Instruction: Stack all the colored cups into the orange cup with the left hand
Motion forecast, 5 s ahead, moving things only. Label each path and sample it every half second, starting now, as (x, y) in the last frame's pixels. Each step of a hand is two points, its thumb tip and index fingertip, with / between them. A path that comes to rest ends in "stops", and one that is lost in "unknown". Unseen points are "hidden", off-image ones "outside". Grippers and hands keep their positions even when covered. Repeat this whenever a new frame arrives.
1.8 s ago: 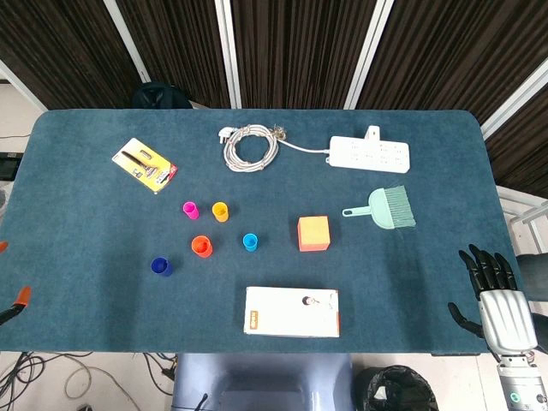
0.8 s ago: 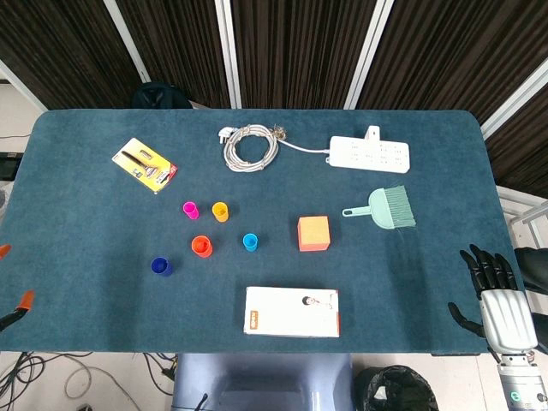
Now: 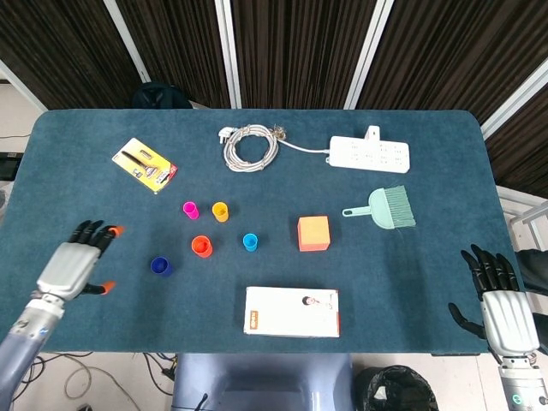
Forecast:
dark blue cup: (162, 266) (162, 266) (162, 266) (163, 265) (164, 265) (164, 263) (180, 239) (193, 234) (194, 237) (196, 239) (197, 241)
left robot hand: (113, 283)/(122, 229) (148, 278)/(163, 236) (154, 274)/(166, 241) (157, 275)/(168, 248) (158, 274)/(168, 253) (158, 271)/(166, 251) (174, 249)/(182, 228) (187, 243)/(194, 222) (189, 245)/(196, 225) (191, 248)/(198, 227) (192, 250)/(199, 229)
right robot hand: (451, 304)/(462, 252) (453, 303)/(466, 250) (455, 303)/(467, 250) (454, 303)/(467, 250) (454, 302)/(468, 250) (454, 302)/(468, 249) (454, 302)/(470, 249) (457, 301)/(473, 249) stops

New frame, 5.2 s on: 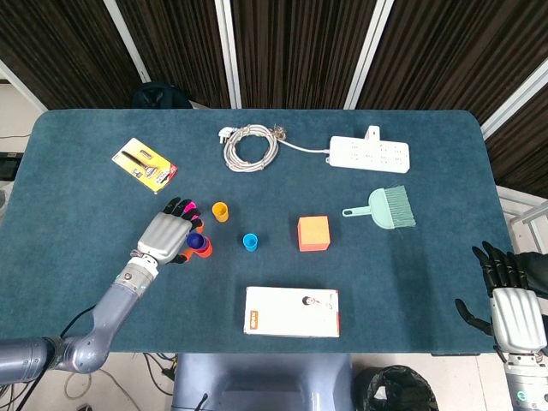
left robot hand: (192, 250)/(200, 229) (191, 251)/(200, 229) (192, 252)/(205, 219) (197, 238)/(212, 202) (200, 224)/(212, 187) (210, 227)/(223, 188) (215, 225)/(227, 188) (220, 224)/(229, 198) stops
right robot hand: (458, 300)/(474, 248) (458, 300)/(474, 248) (458, 300)/(474, 248) (458, 299)/(474, 247) (459, 298)/(475, 247) (464, 296)/(480, 246) stops

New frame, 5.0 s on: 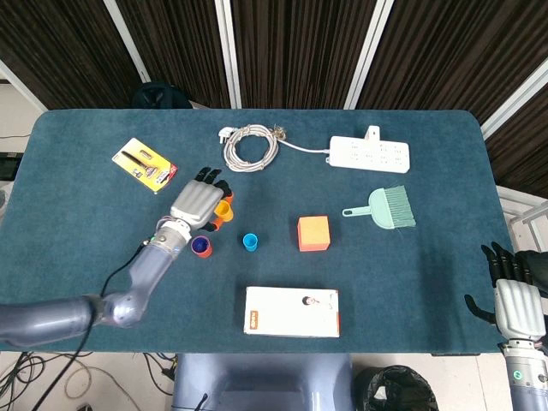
yellow cup: (223, 211) (190, 223) (190, 234) (196, 237) (198, 240) (198, 242) (200, 245) hidden hidden hidden (200, 245)
left robot hand: (221, 220)/(230, 200) (187, 233)/(195, 214) (187, 242)/(196, 223) (193, 246)/(202, 227) (195, 248)/(204, 230) (195, 250)/(206, 229) (203, 253)/(222, 217) (235, 243)/(252, 213) (243, 248)/(260, 220) (242, 250)/(257, 228) (244, 248)/(256, 230)
right robot hand: (467, 296)/(483, 246) (464, 296)/(480, 246) (466, 296)/(481, 246) (468, 295)/(485, 245) (469, 295)/(485, 245) (470, 295)/(486, 245) (473, 295)/(492, 245) (479, 294)/(500, 244) (482, 293)/(503, 243) stops

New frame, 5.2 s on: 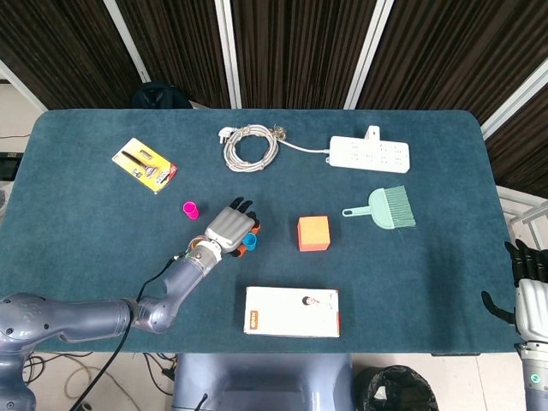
light blue cup: (249, 241) (245, 234) (207, 233) (197, 238) (195, 243) (198, 244) stops
left robot hand: (245, 247)/(255, 231) (240, 241)/(250, 223) (201, 242)/(211, 222) (191, 246)/(201, 227) (189, 250)/(199, 231) (189, 250)/(201, 227) (181, 240)/(195, 204) (173, 227)/(184, 189) (175, 220)/(183, 189) (180, 218)/(187, 191) (185, 219)/(190, 197)

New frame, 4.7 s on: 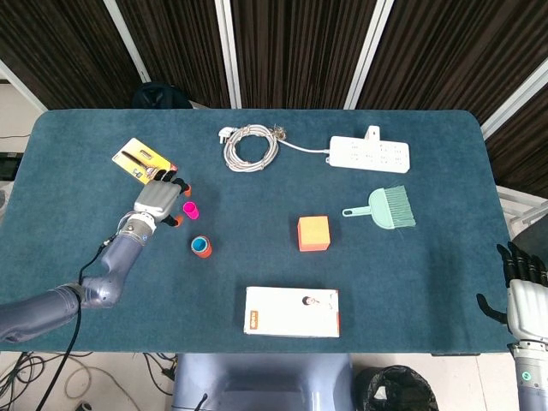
pink cup: (191, 210) (191, 210) (190, 210) (190, 211) (195, 214) (196, 225) (197, 235) (197, 240) (199, 244) stops
left robot hand: (181, 218)/(188, 193) (187, 219)/(192, 199) (187, 218)/(192, 201) (188, 218)/(193, 201) (192, 221)/(198, 204) (192, 233)/(199, 216) (193, 242)/(201, 225) (192, 247)/(201, 231) (190, 248)/(205, 221) (173, 242)/(190, 199) (104, 260)/(102, 209)
right robot hand: (479, 295)/(498, 245) (479, 295)/(499, 246) (480, 295)/(500, 246) (480, 295)/(499, 246) (480, 295)/(500, 246) (482, 295)/(503, 245) (484, 294)/(506, 244) (485, 294)/(508, 244) (485, 294)/(508, 244) (481, 294)/(503, 244) (467, 298)/(487, 246)

